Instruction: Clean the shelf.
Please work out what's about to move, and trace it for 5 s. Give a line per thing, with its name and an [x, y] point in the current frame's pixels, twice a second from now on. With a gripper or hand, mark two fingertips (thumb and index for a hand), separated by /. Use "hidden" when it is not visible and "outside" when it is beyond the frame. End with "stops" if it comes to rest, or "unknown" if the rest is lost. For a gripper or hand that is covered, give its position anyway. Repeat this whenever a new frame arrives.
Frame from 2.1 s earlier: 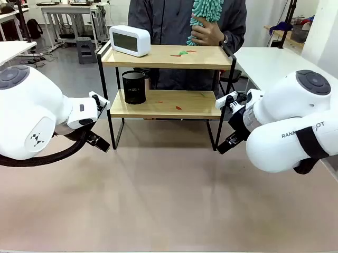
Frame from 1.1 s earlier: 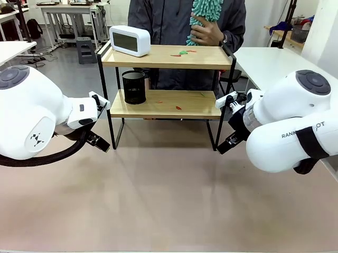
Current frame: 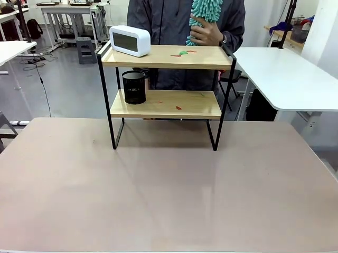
turquoise microfiber duster: [205, 14] [236, 32] [260, 51] [261, 65] [260, 65] [261, 65] [261, 65] [265, 66] [275, 69] [285, 74] [295, 87]
hand on the right: [206, 16]/[192, 16] [227, 30]/[215, 34] [246, 45]/[237, 51] [255, 53]/[246, 61] [255, 53]/[245, 61] [255, 54]/[245, 62] [256, 54]/[246, 62] [256, 54]/[247, 62] outside outside outside
robot's right gripper: outside outside outside outside [294, 83]/[290, 54] [276, 84]/[275, 56] [270, 75]/[270, 65] [267, 72]/[267, 69] [269, 75]/[269, 71] [318, 83]/[317, 79] outside

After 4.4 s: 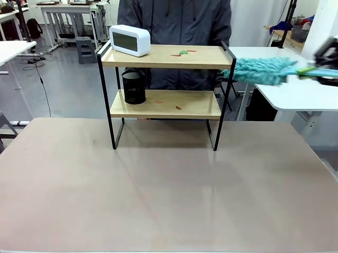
turquoise microfiber duster: [283, 72] [293, 85] [303, 98] [309, 105] [307, 107] [295, 113] [253, 108] [236, 104] [227, 101] [218, 98] [215, 98]
black mesh pen holder: [134, 87] [134, 87] [134, 87] [134, 87] [137, 75] [154, 25] [158, 21] [166, 19] [176, 16] [186, 13] [186, 12]
hand on the left: outside outside outside [149, 74]/[125, 73] [149, 71]/[125, 69] [160, 16]/[148, 17] [164, 11]/[153, 11] [171, 10]/[162, 10] [180, 7]/[172, 7] [190, 4]/[183, 3] [189, 4]/[182, 3]
robot's right gripper: [297, 79]/[297, 75] outside outside outside outside outside [280, 134]/[277, 134] [268, 130]/[264, 131] [248, 117]/[245, 117] [234, 116]/[230, 116] [228, 112]/[225, 111]

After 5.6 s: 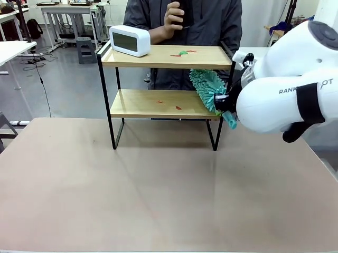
turquoise microfiber duster: [212, 96] [205, 101] [190, 107] [175, 116] [195, 119] [238, 98] [312, 66] [319, 82] [318, 78] [318, 78] [318, 73]
black mesh pen holder: [183, 14] [183, 14] [182, 14] [182, 15] [180, 15] [179, 15] [177, 20] [165, 48] [139, 84] [135, 86] [135, 86]
white digital clock: [130, 41] [130, 41] [130, 41] [130, 41] [130, 41] [130, 41] [130, 41] [130, 41] [130, 41] [131, 39] [139, 27]
orange paper scrap: [160, 102] [160, 102] [160, 102] hidden [118, 171] stops
red paper scrap: [178, 108] [178, 108] hidden [154, 137] [148, 164] stops
hand on the left: [187, 5]/[179, 4] [186, 5]/[178, 5] [186, 6]/[178, 6] [185, 7]/[178, 7] [184, 7]/[177, 7] [183, 7]/[175, 7] [181, 12]/[173, 12] [169, 41]/[160, 41] [152, 69]/[132, 68] [154, 37]/[142, 26] [139, 16]/[134, 16]
robot's right gripper: [221, 115]/[218, 114] [214, 121]/[210, 121] [201, 126]/[198, 125] [193, 136]/[190, 135] [239, 142]/[239, 140] [288, 125]/[289, 123] outside outside outside stops

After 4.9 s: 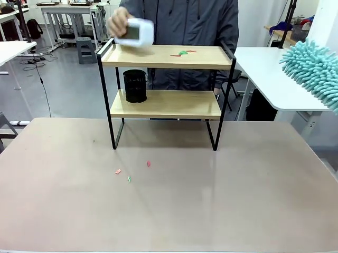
turquoise microfiber duster: [318, 78] [315, 54] [284, 31] [271, 32] [250, 34] [234, 45] [218, 57] [217, 70] [247, 79] [288, 84] [312, 89]
white digital clock: [134, 33] [159, 5] [153, 3] [151, 4] [153, 3] [165, 2] [176, 1] [181, 1] [175, 2] [164, 5] [148, 16]
thin green paper scrap: [129, 179] [129, 179] [129, 179] [129, 179] [129, 179] [129, 179] [129, 179] [125, 180] [122, 181] stops
thin red paper scrap: [176, 55] [176, 55] [176, 55] [176, 55] [176, 55] [176, 55] hidden [130, 172] stops
green paper scrap: [183, 53] [183, 53] [183, 53] [183, 53] [183, 53] [183, 53] hidden [132, 183] stops
thin orange paper scrap: [192, 51] [192, 51] [192, 51] [192, 51] [191, 51] [189, 51] hidden [142, 175] stops
hand on the left: [136, 19]/[127, 18] [149, 5]/[163, 6] [146, 2]/[161, 2] [143, 3]/[158, 2] [145, 1]/[161, 1] [157, 1]/[173, 1] [167, 1]/[183, 1] [173, 1]/[189, 1] [165, 1]/[180, 4] [151, 2]/[164, 9] [141, 13]/[143, 16]
hand on the right: [213, 102]/[214, 110] [206, 93]/[208, 100] [203, 92]/[205, 98] outside outside outside [214, 103]/[215, 111] outside outside outside [215, 104]/[216, 111]
robot's right gripper: outside outside [298, 55]/[295, 55] [295, 53]/[290, 52] [264, 48]/[260, 47] [249, 61]/[245, 61] [238, 71]/[234, 71] [258, 87]/[258, 85] [286, 78]/[287, 75] outside outside

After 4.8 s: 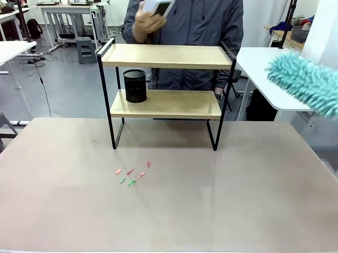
turquoise microfiber duster: [313, 87] [312, 92] [312, 94] [312, 94] [313, 68] [280, 82] [272, 115] [244, 123] [225, 130] [220, 131] [221, 125]
white digital clock: [158, 6] [133, 31] [124, 41] stops
hand on the left: [143, 3]/[154, 13] [138, 27]/[127, 21] outside outside outside outside outside outside outside outside outside
robot's left gripper: outside outside outside outside outside [40, 61]/[63, 79] [58, 70]/[78, 87] [85, 65]/[103, 80] [143, 100]/[158, 106] [151, 120]/[163, 123] [153, 120]/[162, 123]
robot's right gripper: outside outside outside outside outside [335, 98]/[336, 95] outside [323, 125]/[326, 123] [286, 127]/[287, 125] [286, 120]/[287, 118] [288, 118]/[290, 116]

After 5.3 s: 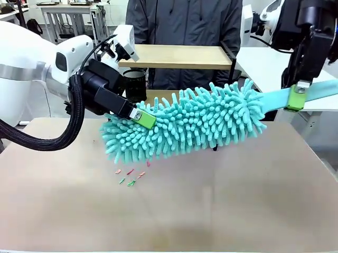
turquoise microfiber duster: [224, 114] [224, 117] [225, 119] [223, 119] [213, 117] [185, 89] [73, 34] [21, 57] [31, 111] [30, 108] [30, 108]
hand on the left: outside outside outside outside outside outside outside outside outside [62, 85]/[52, 86] [63, 92]/[58, 91]
robot's left gripper: [155, 125]/[164, 128] [161, 135]/[166, 136] [163, 144]/[167, 144] [164, 146]/[166, 146] [156, 144]/[158, 144] [131, 126]/[134, 126] [52, 21]/[56, 25] [0, 65]/[1, 70] [18, 120]/[16, 124] [15, 114]/[14, 119] [16, 110]/[12, 123]
robot's right gripper: [291, 111]/[294, 109] [291, 112]/[293, 110] [291, 112]/[293, 110] [286, 113]/[302, 97] [282, 87]/[292, 68] [305, 108]/[316, 82] [301, 119]/[310, 94] [303, 115]/[312, 91] stops

